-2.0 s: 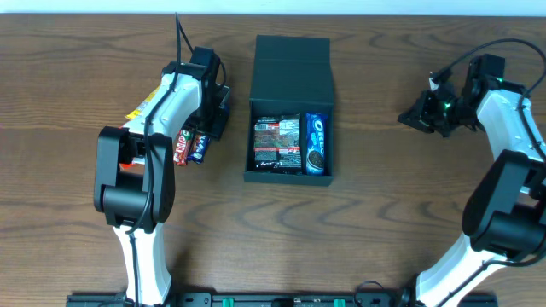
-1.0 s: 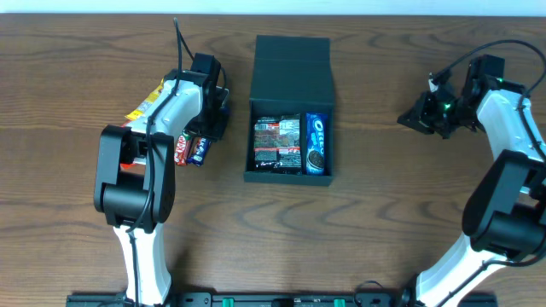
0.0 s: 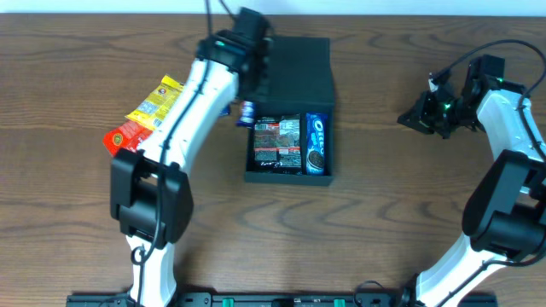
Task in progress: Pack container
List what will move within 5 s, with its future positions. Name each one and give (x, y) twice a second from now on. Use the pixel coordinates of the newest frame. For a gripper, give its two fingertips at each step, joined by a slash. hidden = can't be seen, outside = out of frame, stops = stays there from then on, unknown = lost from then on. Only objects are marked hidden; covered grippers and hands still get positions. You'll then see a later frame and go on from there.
dark blue Dairy Milk bar: (251, 97) (305, 129) (305, 139) (303, 142) (306, 146) stops
robot's left gripper: (256, 88)/(263, 90) (307, 119)/(315, 119) (306, 131)/(313, 131) (304, 139)/(311, 139) (294, 137)/(317, 138) (272, 76)/(302, 80) (176, 84)/(205, 82) (181, 129)/(206, 129) (178, 131)/(207, 132) (187, 132)/(204, 133) (189, 136)/(202, 136)
robot's right gripper: (400, 120)/(400, 120) (400, 120)/(400, 120) (400, 120)/(400, 120) (400, 120)/(400, 120) (400, 120)/(400, 120) (400, 120)/(400, 120) (400, 120)/(400, 120) (400, 119)/(400, 119) (393, 114)/(407, 123) (385, 109)/(410, 125) (385, 109)/(409, 125)

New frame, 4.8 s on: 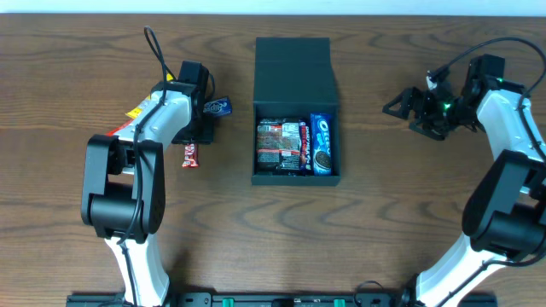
red and green KitKat bar: (191, 140) (194, 139) (193, 145) (243, 126) (283, 123) (294, 141) (294, 145) stops
robot's left gripper: (188, 135)/(203, 136) (192, 136)/(202, 136) (192, 143)/(199, 143) (219, 104)/(226, 104) (287, 114)/(294, 115) (295, 135)/(302, 135) (296, 142)/(303, 142) (290, 144)/(311, 144) (281, 88)/(305, 89) (168, 69)/(195, 66) (139, 76)/(177, 88)

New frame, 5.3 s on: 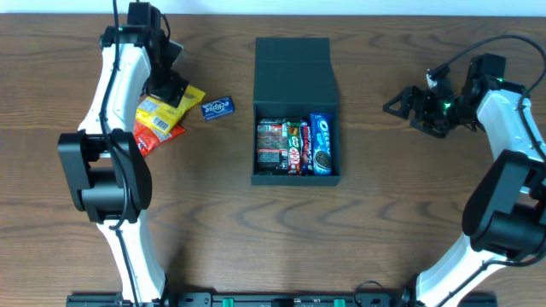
yellow candy bag: (166, 105) (171, 85) (177, 65) (182, 44) (261, 83) (273, 119) (276, 128) (279, 136) (281, 142) (278, 142) (276, 142)
robot's left gripper: (141, 81)/(176, 97) (149, 95)/(180, 114) (159, 104)/(162, 105) (177, 50)/(181, 51) (271, 90)/(275, 90) (274, 130)/(278, 129) (282, 136)/(286, 136) (265, 137)/(303, 137) (288, 126)/(288, 127) (296, 144)/(297, 145) (293, 151)/(293, 151)

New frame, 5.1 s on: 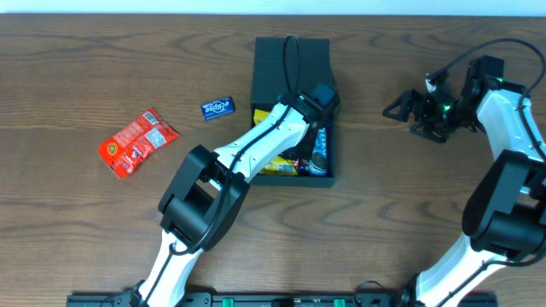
dark blue Dairy Milk bar: (303, 148) (298, 147) (293, 146) (290, 145) stops
yellow candy bag: (276, 142) (271, 141) (266, 140) stops
dark box with hinged lid: (292, 113) (288, 112) (285, 111) (282, 111) stops
blue Oreo pack: (318, 145) (313, 145) (308, 145) (305, 145) (305, 145) (306, 142) stops
robot's left gripper: (289, 151)/(290, 151) (278, 139)/(278, 139) (263, 132)/(264, 132) (253, 119)/(254, 119) (222, 123)/(223, 122) (235, 144)/(235, 144) (238, 146)/(238, 146) (171, 117)/(172, 117) (90, 114)/(131, 124) (119, 123)/(149, 139) (129, 127)/(156, 145)
robot's right gripper: (385, 113)/(410, 129) (385, 113)/(410, 129) (362, 123)/(362, 123) (353, 123)/(353, 123) (341, 120)/(341, 120) (323, 125)/(323, 125) (321, 123)/(321, 123) (335, 113)/(335, 113) (341, 112)/(341, 112) stops

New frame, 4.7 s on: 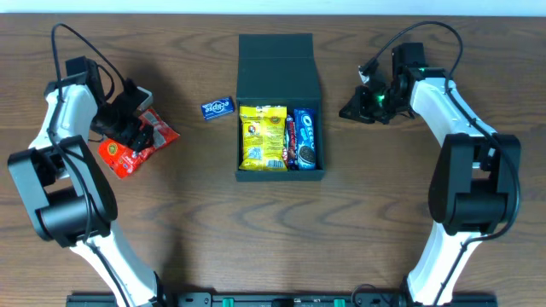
red candy bag: (138, 142) (139, 141) (148, 106) (216, 116) (284, 126) (296, 133) stops
robot's left gripper: (122, 125)/(150, 142) (138, 127)/(152, 138) (147, 91)/(160, 96) (267, 79)/(278, 83) (300, 119)/(310, 118) (291, 122)/(324, 117) (302, 99)/(303, 100) (308, 120)/(309, 120) (305, 133)/(305, 134) (307, 140)/(307, 140) (278, 97)/(281, 97)
robot's right gripper: (341, 114)/(341, 114) (341, 114)/(341, 114) (349, 107)/(349, 107) (379, 102)/(379, 102) (384, 106)/(384, 106) stops

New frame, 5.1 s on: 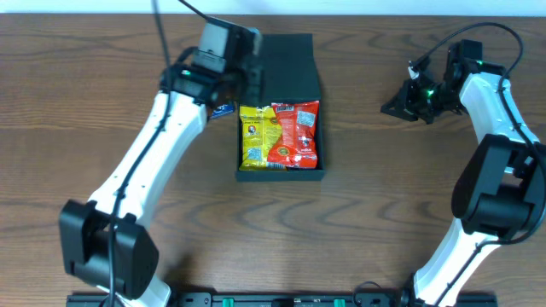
blue Eclipse mint tin: (218, 107) (218, 107) (218, 107) (218, 107) (218, 107) (218, 107) (217, 105) hidden (273, 122) (271, 131) (270, 133)
robot's left gripper: (255, 79)/(261, 80) (207, 73)/(235, 100) (203, 72)/(225, 102) (209, 82)/(226, 114) (214, 90)/(227, 116) (219, 99)/(225, 111) (215, 97)/(222, 107) (215, 49)/(229, 53) (265, 108)/(280, 110) (267, 127)/(281, 126) (259, 126)/(288, 127)

